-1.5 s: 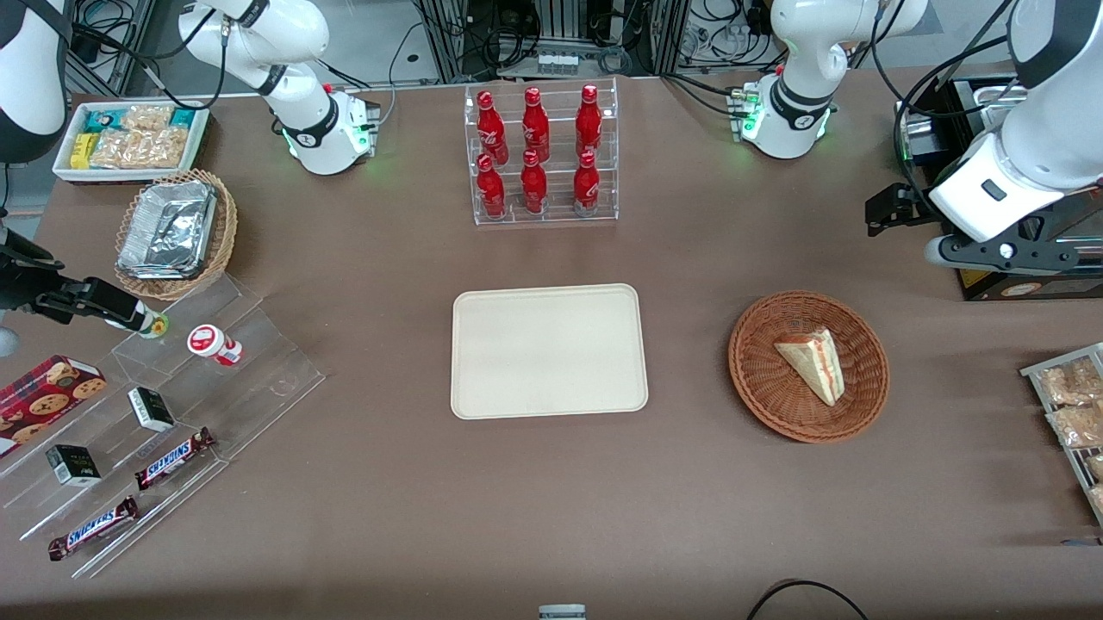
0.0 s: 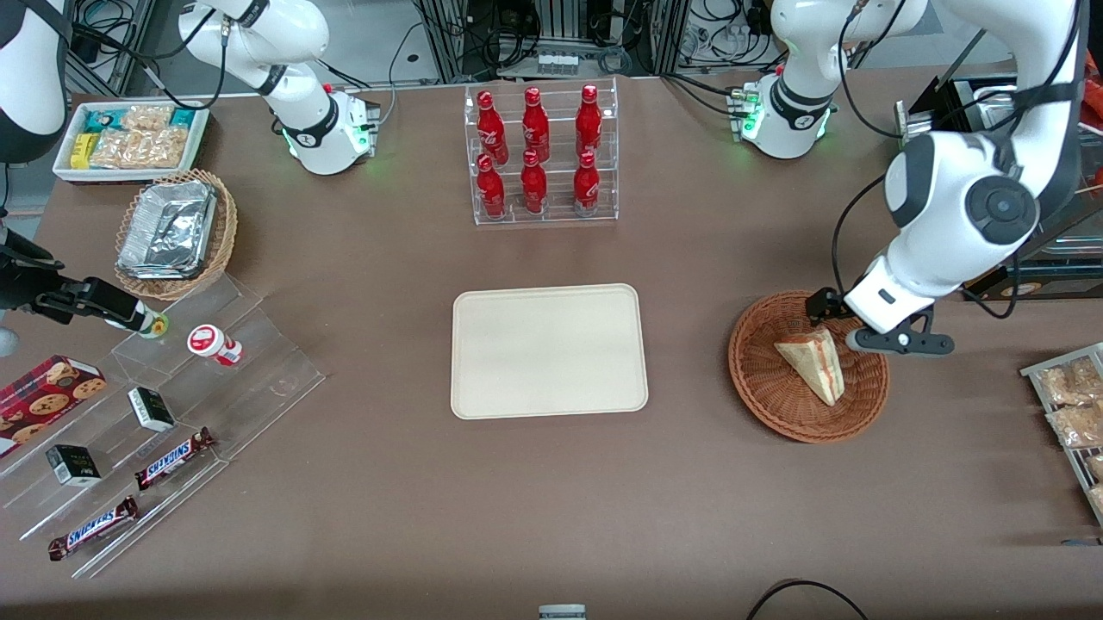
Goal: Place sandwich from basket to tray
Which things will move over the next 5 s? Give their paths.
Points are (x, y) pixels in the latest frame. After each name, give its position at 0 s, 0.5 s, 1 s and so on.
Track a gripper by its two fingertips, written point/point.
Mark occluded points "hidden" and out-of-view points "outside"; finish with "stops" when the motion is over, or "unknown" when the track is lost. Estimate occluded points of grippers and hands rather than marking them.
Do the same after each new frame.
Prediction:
triangular sandwich: (813, 363) (813, 363) (813, 363) (813, 363) (813, 363) (815, 363) (791, 359) (710, 368) (622, 365) (564, 355) (546, 349)
gripper: (815, 321)/(870, 326) (811, 339)/(861, 337) (814, 358)/(853, 335) (806, 362)/(841, 335) (795, 359)/(829, 333) (805, 352)/(818, 342) (793, 339)/(800, 335) (705, 341)/(714, 339) (618, 338)/(626, 337) (558, 330)/(566, 329) (538, 324)/(546, 323)

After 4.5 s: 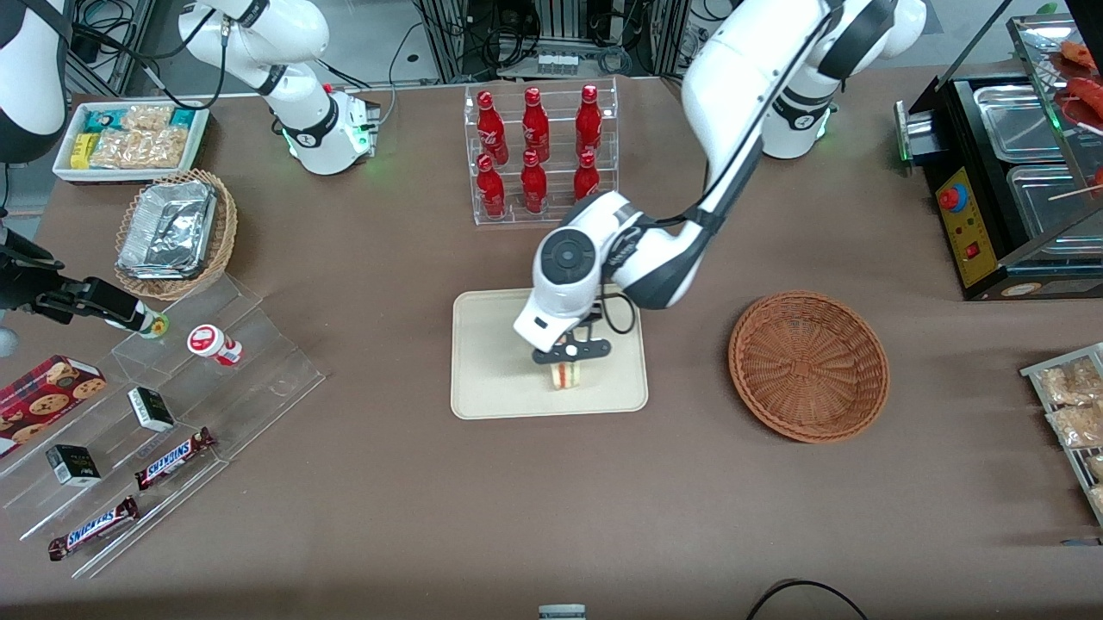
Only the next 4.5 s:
gripper: (558, 329)/(566, 328) (538, 324)/(546, 323) (542, 327)/(550, 326) (523, 329)/(557, 322) (517, 328)/(565, 321) (554, 337)/(606, 331) (623, 344)/(678, 341) (699, 335)/(757, 338) (777, 303)/(839, 310) (830, 274)/(894, 282)

